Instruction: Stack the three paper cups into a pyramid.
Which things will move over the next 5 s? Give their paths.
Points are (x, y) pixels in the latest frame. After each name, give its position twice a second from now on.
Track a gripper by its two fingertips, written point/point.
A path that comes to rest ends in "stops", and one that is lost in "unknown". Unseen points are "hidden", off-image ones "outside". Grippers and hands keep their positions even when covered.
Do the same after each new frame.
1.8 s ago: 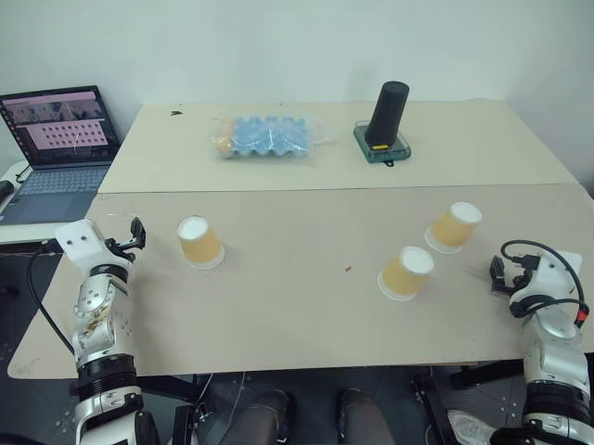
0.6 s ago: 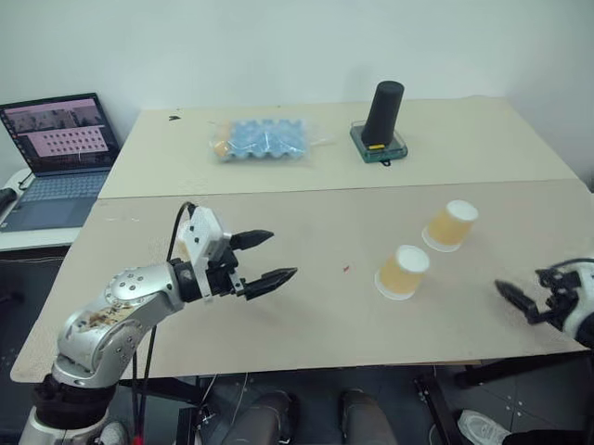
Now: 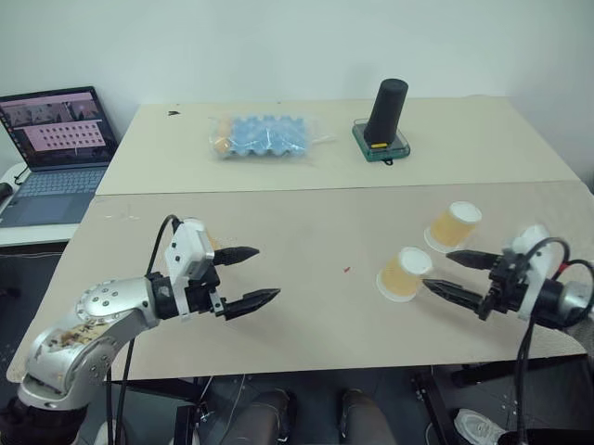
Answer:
yellow paper cup: (404, 274) (404, 274) (407, 271) (326, 247) (300, 242) (304, 245) (303, 246) stops
yellow paper cup: (452, 227) (452, 227) (452, 227) (448, 225) (444, 224) (441, 223) (439, 222) (438, 222) (437, 222) (436, 220) (433, 217)
yellow paper cup: (199, 244) (199, 244) (199, 244) (194, 245) (189, 246) (186, 247) (184, 248) (184, 248) (183, 248) stops
left gripper: (280, 290)/(260, 251) (281, 286)/(258, 248) (281, 284)/(256, 246) (281, 289)/(257, 250) (281, 288)/(257, 249) (281, 286)/(256, 248) (282, 284)/(257, 246) (283, 281)/(258, 244) (283, 278)/(259, 241) stops
right gripper: (422, 281)/(445, 255) (396, 276)/(422, 248) (394, 269)/(418, 245) (316, 250)/(335, 220) (288, 244)/(306, 215) (291, 251)/(309, 220) (316, 250)/(336, 221) (372, 239)/(400, 221) (429, 227)/(464, 220) (432, 216)/(468, 210) (425, 205)/(458, 199)

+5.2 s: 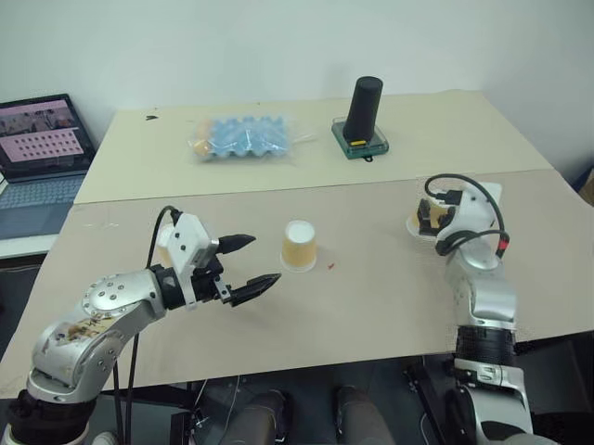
yellow paper cup: (432, 215) (433, 214) (410, 197) (348, 250) (341, 250) (334, 244) (334, 244) (334, 245) (338, 245) (341, 245) (344, 245)
left gripper: (281, 274)/(256, 237) (281, 274)/(256, 238) (281, 275)/(256, 239) (283, 274)/(258, 238) (283, 273)/(257, 237) (281, 271)/(254, 236) (282, 270)/(255, 235) (283, 269)/(256, 234) (261, 225)/(221, 205) (242, 227)/(200, 216) (222, 229)/(180, 226)
right gripper: (423, 199)/(455, 194) (424, 194)/(453, 188) (402, 177)/(434, 172) (338, 246)/(354, 220) (329, 246)/(344, 221) (323, 240)/(339, 215) (330, 234)/(347, 205) (338, 228)/(355, 195) (345, 235)/(355, 194) (352, 242)/(360, 201) (359, 250)/(365, 209)

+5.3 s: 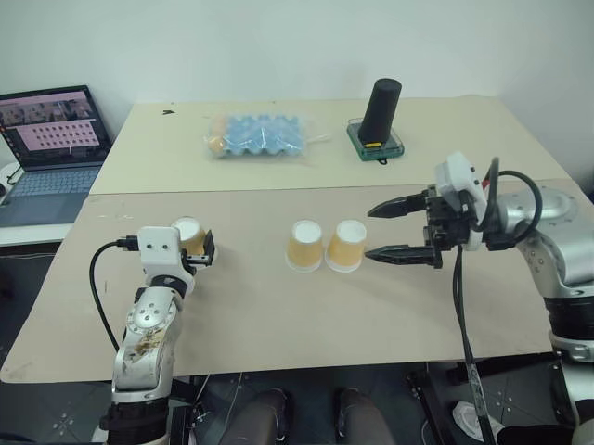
yellow paper cup: (194, 243) (193, 242) (226, 160) (293, 173) (334, 202) (327, 210) (326, 211) (326, 211) (326, 210) (325, 213) (321, 213)
left gripper: (210, 230)/(167, 233) (206, 225)/(172, 230) (244, 146)/(205, 142) (313, 164)/(286, 148) (354, 197)/(338, 172) (348, 206)/(333, 179) (347, 209)/(331, 178) (345, 207)/(331, 175) (344, 200)/(330, 171) (343, 169)/(325, 142) (200, 106)/(156, 108)
right gripper: (364, 254)/(368, 214) (369, 254)/(375, 215) (378, 246)/(391, 209) (387, 239)/(407, 206) (392, 235)/(417, 203) (392, 234)/(417, 202) (391, 234)/(416, 203) (390, 234)/(414, 203) (390, 235)/(414, 204) (390, 232)/(414, 200) (400, 220)/(430, 194)

